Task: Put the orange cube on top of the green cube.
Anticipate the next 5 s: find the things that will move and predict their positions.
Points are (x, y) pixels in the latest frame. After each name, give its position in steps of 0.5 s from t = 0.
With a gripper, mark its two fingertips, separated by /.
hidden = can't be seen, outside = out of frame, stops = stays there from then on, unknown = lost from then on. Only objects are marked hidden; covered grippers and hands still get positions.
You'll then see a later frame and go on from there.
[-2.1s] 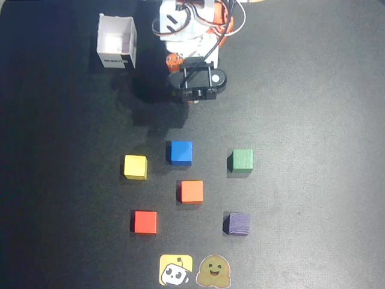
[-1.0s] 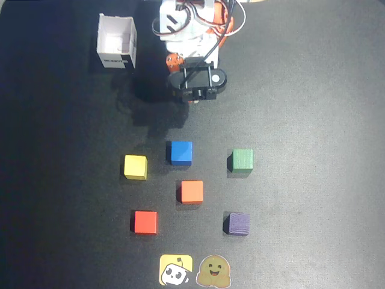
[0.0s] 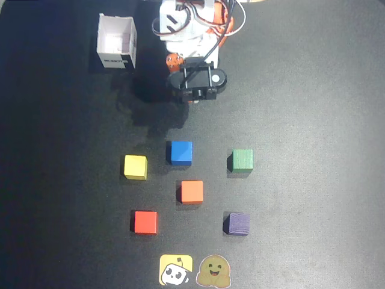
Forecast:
gripper: (193, 100)/(192, 100) (193, 100)/(192, 100) (193, 100)/(192, 100) (193, 100)/(192, 100) (193, 104)/(192, 104) (192, 119)/(190, 119) (188, 159)/(187, 158) (199, 179)/(188, 177) (206, 184)/(190, 182) (207, 191)/(185, 187) (207, 193)/(186, 189)

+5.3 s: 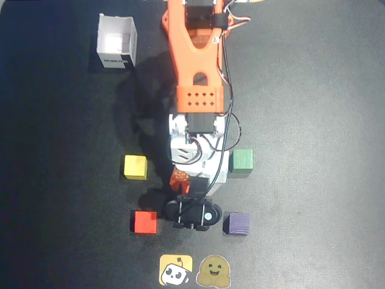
orange cube: (192, 192) (193, 192) (194, 184) (208, 164) (227, 164) (247, 164) (245, 162) (244, 159) stops
gripper: (208, 193)/(187, 189) (209, 189)/(197, 187) (209, 181)/(196, 179) (219, 160)/(205, 158) (247, 155)/(233, 154) (261, 162)/(247, 162) (253, 170)/(239, 168) (250, 157)/(236, 156) (253, 152)/(239, 152) stops

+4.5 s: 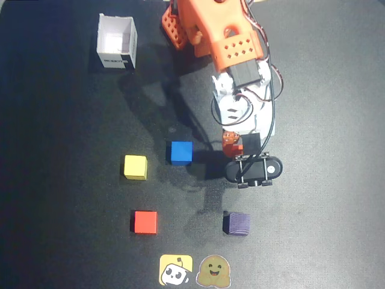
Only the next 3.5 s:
gripper: (254, 152)/(241, 152) (253, 152)/(240, 152) (252, 151)/(230, 151) (255, 151)/(232, 151) (254, 144)/(230, 145) (220, 128)/(214, 128) (206, 111)/(206, 111) (196, 107)/(196, 107)

